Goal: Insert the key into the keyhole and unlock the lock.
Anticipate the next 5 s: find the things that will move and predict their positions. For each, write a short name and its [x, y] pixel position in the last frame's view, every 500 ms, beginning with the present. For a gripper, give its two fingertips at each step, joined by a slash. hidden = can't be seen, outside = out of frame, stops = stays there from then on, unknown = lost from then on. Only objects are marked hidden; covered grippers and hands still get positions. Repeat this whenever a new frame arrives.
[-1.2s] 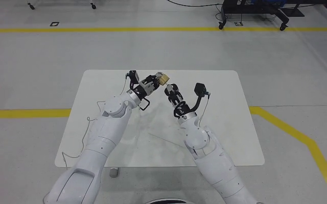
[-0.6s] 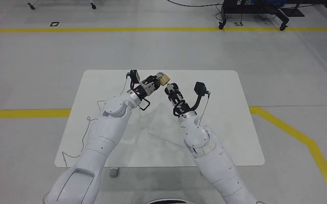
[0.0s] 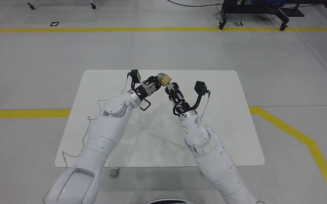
small silver key: [169, 85] [169, 85] [170, 85] [170, 85] [169, 84] [167, 82] [166, 82] [166, 83] [167, 84] [168, 86] [162, 89]
robot's right gripper: [169, 84]/[169, 84] [169, 83]/[169, 83] [169, 83]/[172, 86] [171, 87]/[171, 87] [170, 84]/[170, 85] [169, 82]/[177, 93] [167, 83]/[167, 94] [166, 84]/[166, 88] [167, 83]/[166, 85] [166, 86]/[166, 86] [173, 80]/[167, 88]

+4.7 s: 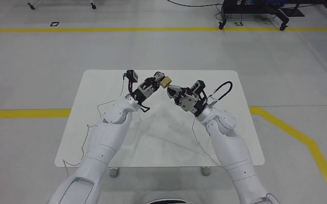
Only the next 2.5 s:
brass padlock: [163, 80] [155, 82] [160, 97] [169, 114] [171, 118] [172, 117]
small silver key: [169, 86] [157, 90] [161, 105] [167, 121] [168, 123] [168, 124]
robot's left gripper: [163, 73]/[163, 73] [157, 71]/[157, 70] [166, 87]/[166, 87] [172, 112]/[172, 112] [163, 114]/[179, 110] [157, 95]/[166, 81]
robot's right gripper: [168, 85]/[168, 86] [185, 74]/[171, 92] [210, 56]/[198, 81] [218, 58]/[205, 84] [219, 58]/[205, 84] [230, 59]/[215, 83]

